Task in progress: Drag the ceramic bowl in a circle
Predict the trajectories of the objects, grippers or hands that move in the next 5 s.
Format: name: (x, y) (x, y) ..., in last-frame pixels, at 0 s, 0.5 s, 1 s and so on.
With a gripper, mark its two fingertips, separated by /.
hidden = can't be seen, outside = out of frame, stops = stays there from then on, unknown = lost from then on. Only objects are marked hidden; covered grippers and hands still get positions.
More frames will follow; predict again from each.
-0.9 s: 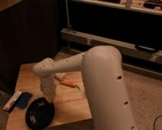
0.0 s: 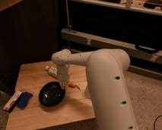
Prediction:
black ceramic bowl: (52, 94) (60, 100) (62, 109) (52, 118) (45, 112) (47, 100) (58, 97) (58, 106) (58, 115) (43, 117) (36, 111)
robot's right gripper: (63, 88)/(64, 87) (74, 92)/(75, 92) (75, 101)/(76, 100) (63, 107)/(64, 107) (55, 101)/(56, 100) (57, 92)/(58, 91) (70, 91)/(71, 90) (80, 96)/(81, 96) (74, 105)/(75, 105) (56, 105)/(57, 104) (48, 101)/(49, 100)

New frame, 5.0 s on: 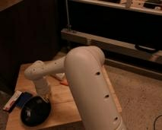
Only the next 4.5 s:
black ceramic bowl: (36, 111) (46, 103) (57, 106) (61, 110) (54, 116) (49, 115) (46, 106) (44, 100) (57, 98) (64, 102)
robot's right gripper: (48, 101)/(49, 100) (58, 96)/(59, 96) (74, 98)/(75, 98) (74, 108)/(75, 108) (69, 111)/(70, 110) (61, 107)/(61, 107) (58, 98)/(59, 98) (56, 93)/(57, 93) (67, 92)/(68, 91) (80, 95)/(81, 95)

